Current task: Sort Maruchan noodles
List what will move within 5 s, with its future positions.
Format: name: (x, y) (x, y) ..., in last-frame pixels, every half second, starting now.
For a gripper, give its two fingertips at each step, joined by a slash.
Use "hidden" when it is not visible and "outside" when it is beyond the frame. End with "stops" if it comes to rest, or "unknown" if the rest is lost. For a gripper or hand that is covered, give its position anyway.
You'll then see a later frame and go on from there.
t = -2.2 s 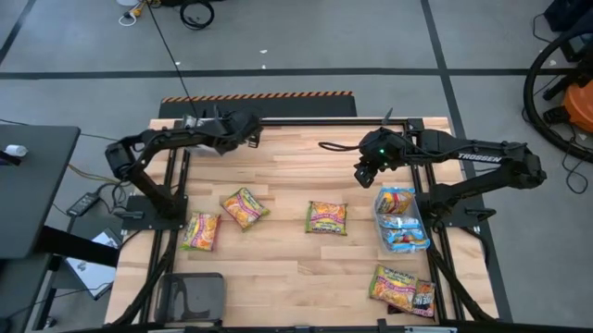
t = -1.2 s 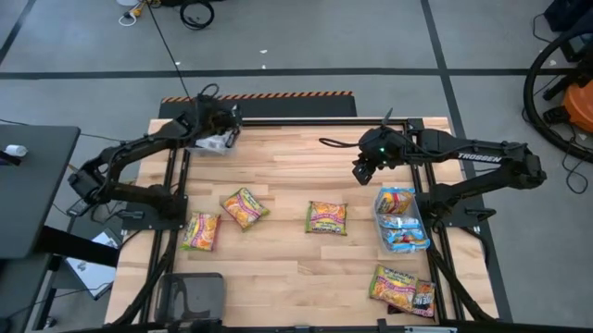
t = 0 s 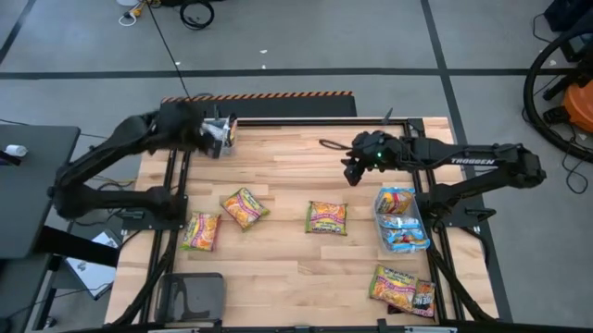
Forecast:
black Maruchan noodle packet: (414, 298) (414, 298) (414, 298) hidden hidden hidden hidden hidden (343, 248) (332, 228) (328, 236)
green Maruchan noodle packet: (393, 288) (393, 288) (393, 288) (378, 282) (364, 277) (365, 277) (364, 277) (348, 281) stops
robot's left gripper: (211, 140)/(215, 142) (243, 216)/(244, 218) (286, 236)/(287, 238) (279, 251)/(280, 254) (280, 249)/(280, 251) (285, 253)/(285, 255) (290, 249)/(290, 251) (304, 236)/(304, 243) (318, 230)/(315, 247) (321, 211)/(315, 225) (319, 199)/(315, 213)
robot's right gripper: (341, 160)/(346, 153) (339, 197)/(341, 188) (376, 272)/(374, 261) (430, 315)/(428, 303) (384, 309)/(382, 298) (399, 306)/(398, 296) (395, 306)/(395, 306) (368, 286)/(368, 286) (337, 244)/(337, 244) (320, 222)/(320, 222) (322, 224)/(321, 224)

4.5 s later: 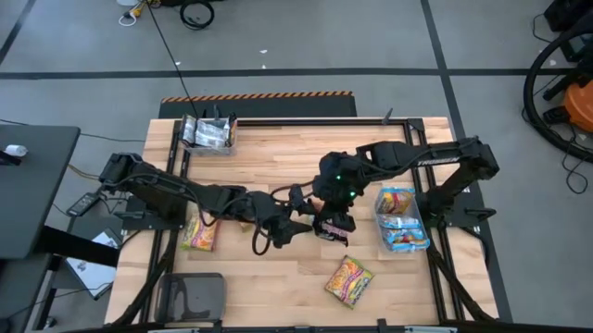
black Maruchan noodle packet: (332, 228) (328, 236) (332, 234) (328, 231) (325, 224) (312, 204) (234, 149) (209, 130) (212, 130) (218, 132) (221, 131)
robot's left gripper: (321, 211)/(315, 225) (319, 199)/(315, 213) (317, 213)/(311, 226) (318, 214)/(313, 228) (319, 207)/(316, 218) (310, 198)/(308, 208) (219, 137)/(225, 143) (197, 128)/(205, 127) (212, 130)/(222, 129) (222, 128)/(233, 125) (224, 124)/(234, 121)
robot's right gripper: (320, 222)/(320, 222) (322, 224)/(321, 224) (318, 225)/(318, 225) (311, 216)/(311, 216) (308, 208)/(308, 208) (312, 195)/(312, 185) (347, 148)/(350, 136) (343, 166)/(344, 154) (340, 170)/(341, 159) (337, 154)/(339, 143) (336, 148)/(338, 137)

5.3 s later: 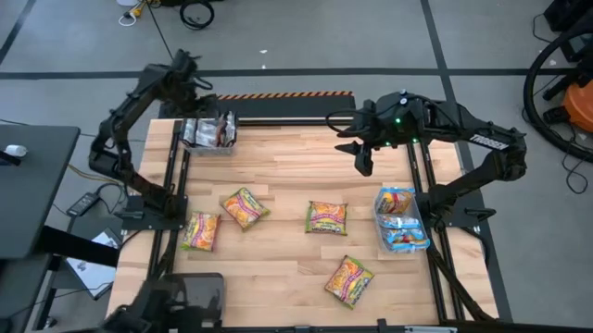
robot's left gripper: (198, 118)/(210, 116) (197, 132)/(206, 132) (196, 133)/(205, 132) (198, 134)/(201, 133) (195, 132)/(200, 130) (195, 137)/(202, 131) (194, 138)/(199, 133) (197, 122)/(198, 122) (201, 132)/(203, 131) (216, 154)/(225, 154) (231, 187)/(241, 191)
robot's right gripper: (335, 148)/(338, 137) (331, 159)/(333, 149) (330, 164)/(332, 153) (332, 168)/(334, 158) (333, 172)/(336, 161) (332, 191)/(335, 181) (330, 190)/(333, 180) (329, 189)/(331, 179) (330, 192)/(332, 182) (331, 202)/(332, 191) (340, 226)/(341, 215)

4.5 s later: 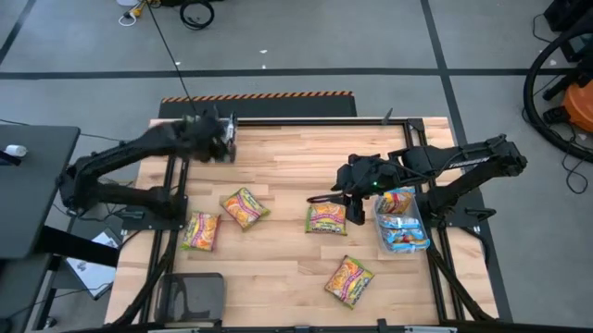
green Maruchan noodle packet: (245, 208) (245, 209) (245, 211) (244, 213) (234, 226) (201, 276) hidden hidden hidden hidden (176, 295)
robot's left gripper: (216, 154)/(225, 154) (231, 187)/(241, 191) (239, 194)/(244, 199) (242, 202)/(242, 203) (234, 202)/(234, 202) (189, 263)/(189, 263) (159, 275)/(159, 275) (160, 284)/(161, 284) (164, 288)/(164, 288) (171, 283)/(172, 283) (161, 284)/(162, 284)
robot's right gripper: (331, 202)/(332, 191) (340, 226)/(341, 215) (340, 229)/(344, 220) (337, 216)/(341, 207) (339, 185)/(344, 177) (330, 197)/(335, 188) (304, 218)/(307, 209) (282, 233)/(284, 223) (281, 248)/(278, 237) (282, 252)/(280, 242) (282, 252)/(280, 242)

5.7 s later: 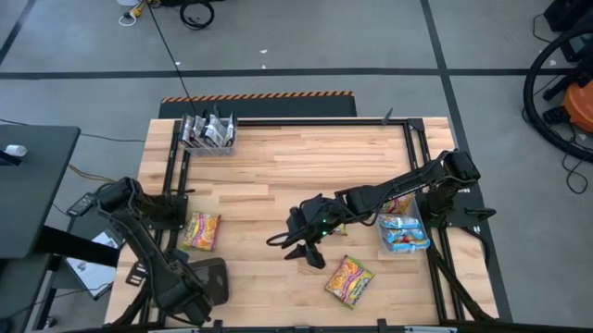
green Maruchan noodle packet: (201, 231) (201, 231) (201, 231) (200, 231) (199, 228) (206, 219) (216, 207) (221, 203) hidden (214, 272) (210, 277)
robot's left gripper: (150, 285)/(157, 287) (194, 247)/(205, 249) (215, 219)/(224, 222) (205, 226)/(208, 235) (198, 236)/(199, 246) (214, 216)/(216, 224) (223, 216)/(223, 225) (228, 213)/(228, 214) (235, 210)/(235, 210) (215, 258)/(215, 258) (204, 285)/(204, 285)
robot's right gripper: (285, 259)/(282, 249) (291, 242)/(288, 232) (318, 237)/(316, 226) (326, 236)/(325, 224) (327, 238)/(327, 227) (320, 236)/(321, 225) (321, 238)/(322, 227) (320, 236)/(321, 225) (320, 236)/(320, 224) (319, 238)/(319, 226) (311, 274)/(311, 262)

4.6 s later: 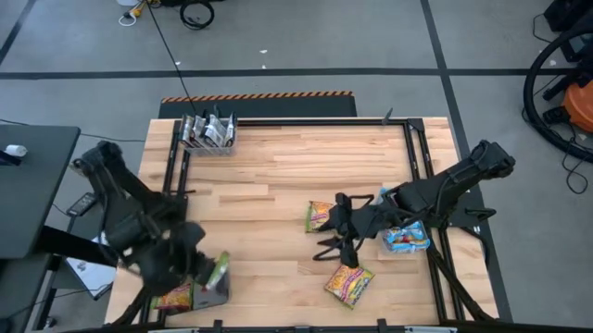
green Maruchan noodle packet: (326, 218) (326, 218) (326, 218) (326, 218) (326, 218) (323, 225) (312, 248) (311, 251) (312, 251) (311, 246) (292, 236)
robot's left gripper: (213, 267)/(213, 268) (206, 279)/(206, 279) (219, 266)/(220, 266) (204, 271)/(208, 274) (225, 244)/(228, 248) (234, 219)/(237, 224) (267, 234)/(271, 241) (288, 240)/(287, 252) (302, 250)/(294, 257) (305, 253)/(304, 253) (296, 238)/(296, 238)
robot's right gripper: (318, 243)/(318, 231) (311, 282)/(311, 270) (317, 286)/(318, 274) (313, 270)/(314, 258) (314, 233)/(316, 223) (329, 222)/(331, 213) (325, 236)/(325, 226) (348, 213)/(352, 202) (351, 215)/(355, 204) (350, 217)/(354, 206) (351, 219)/(354, 209)

